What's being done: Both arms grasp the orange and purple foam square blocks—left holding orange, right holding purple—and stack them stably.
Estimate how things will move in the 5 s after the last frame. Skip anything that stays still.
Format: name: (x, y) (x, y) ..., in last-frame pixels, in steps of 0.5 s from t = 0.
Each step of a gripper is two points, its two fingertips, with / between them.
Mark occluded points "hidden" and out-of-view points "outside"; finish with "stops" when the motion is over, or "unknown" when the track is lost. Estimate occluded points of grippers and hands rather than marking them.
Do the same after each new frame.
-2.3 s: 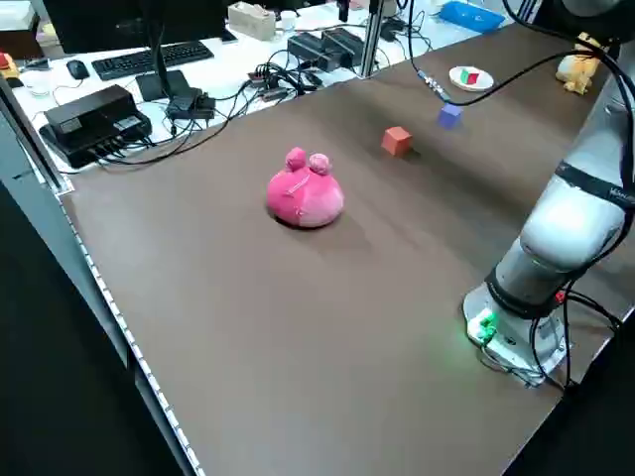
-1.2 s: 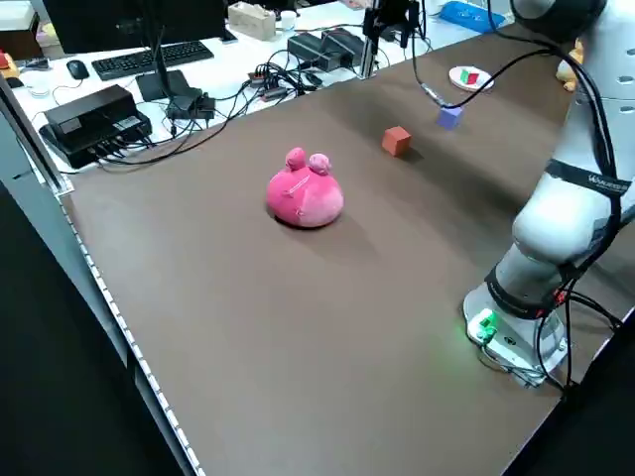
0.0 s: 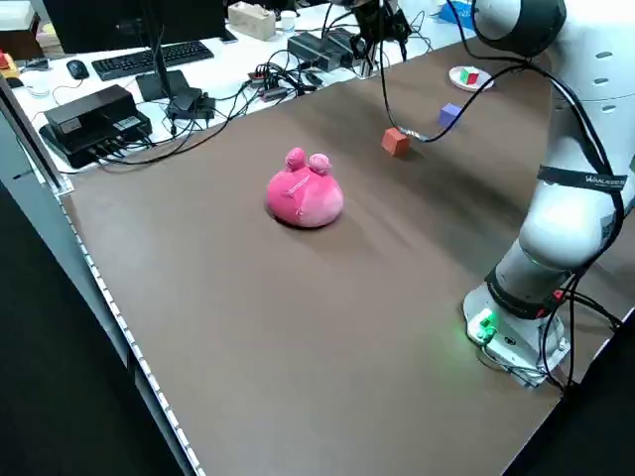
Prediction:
purple foam block: (449, 116) (449, 116) (449, 116) (450, 116) (451, 116) (451, 116) (454, 113) (458, 109) (461, 106) (462, 103) hidden
left gripper: (361, 61)/(405, 59) (368, 61)/(406, 65) (374, 61)/(406, 71) (379, 73)/(408, 85) (382, 92)/(409, 104) (385, 111)/(411, 124) (386, 121)/(411, 134) (386, 127)/(410, 140) (387, 131)/(409, 143) stops
right gripper: outside outside (451, 59)/(479, 69) (450, 69)/(477, 79) (447, 85)/(473, 96) (444, 102)/(469, 112) (445, 106)/(469, 116) (449, 103)/(470, 113) (452, 101)/(471, 111) (453, 98)/(471, 108) (458, 88)/(475, 98)

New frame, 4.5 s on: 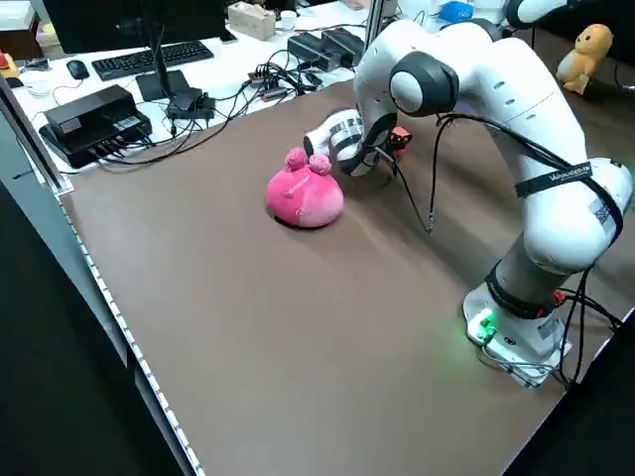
orange foam block: (398, 141) (399, 139) (408, 136) (421, 131) (433, 127) (440, 125) (443, 125) stops
left gripper: (390, 134)/(408, 143) (391, 134)/(409, 144) (399, 131)/(417, 141) (412, 127)/(429, 137) (424, 123)/(441, 132) (431, 121)/(448, 131) (434, 121)/(451, 131) stops
right gripper: (453, 98)/(471, 108) (458, 88)/(476, 98) (460, 83)/(478, 93) (461, 81)/(478, 91) (461, 80)/(479, 89) (458, 83)/(476, 93) (454, 87)/(472, 97) (451, 90)/(468, 100) (448, 92)/(466, 102) stops

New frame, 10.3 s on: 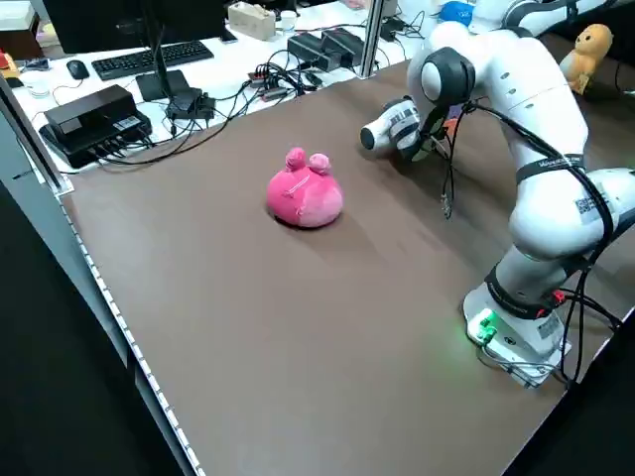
left gripper: (423, 120)/(446, 134) (417, 119)/(442, 133) (407, 114)/(432, 128) (390, 104)/(416, 117) (388, 83)/(415, 95) (386, 62)/(414, 73) (382, 50)/(412, 59) (373, 51)/(408, 59) (367, 57)/(402, 59) (362, 69)/(394, 61) (357, 64)/(389, 52)
right gripper: (442, 94)/(467, 107) (446, 87)/(472, 100) (453, 76)/(479, 88) (462, 58)/(488, 70) outside outside outside outside outside outside outside

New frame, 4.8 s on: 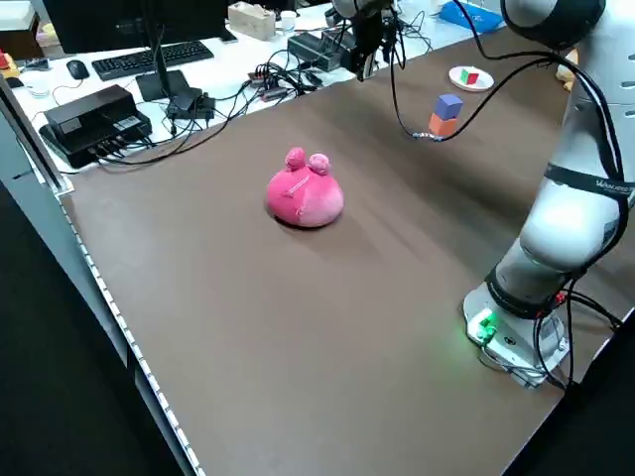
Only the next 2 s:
left gripper: (359, 75)/(389, 61) (353, 48)/(389, 39) (347, 20)/(389, 16) outside outside

